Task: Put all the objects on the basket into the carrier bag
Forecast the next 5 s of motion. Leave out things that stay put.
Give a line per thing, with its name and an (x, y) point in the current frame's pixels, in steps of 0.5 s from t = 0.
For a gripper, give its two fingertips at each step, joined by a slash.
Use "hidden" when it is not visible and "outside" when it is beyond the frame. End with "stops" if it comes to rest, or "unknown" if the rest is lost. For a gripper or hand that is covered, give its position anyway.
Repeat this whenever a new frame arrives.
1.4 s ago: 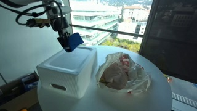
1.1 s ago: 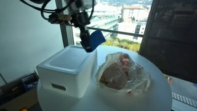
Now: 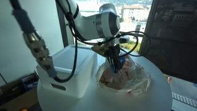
blue sponge: (118, 64) (117, 68) (117, 69) (117, 68) (117, 68) (117, 68) (117, 68) (117, 69) (126, 71) (130, 73) (127, 73)
white plastic carrier bag: (123, 74) (123, 74) (123, 74) (123, 74) (123, 74) (123, 74) (123, 74) (124, 74) (127, 71) (128, 70) (124, 72)
gripper: (117, 73)/(116, 72) (117, 78)/(116, 78) (119, 76)/(113, 73) (119, 65)/(108, 60) (110, 61)/(99, 56) (107, 70)/(97, 65) (105, 71)/(100, 69) (106, 72)/(106, 72) (108, 55)/(108, 55) (111, 42)/(110, 42) (106, 55)/(104, 55)

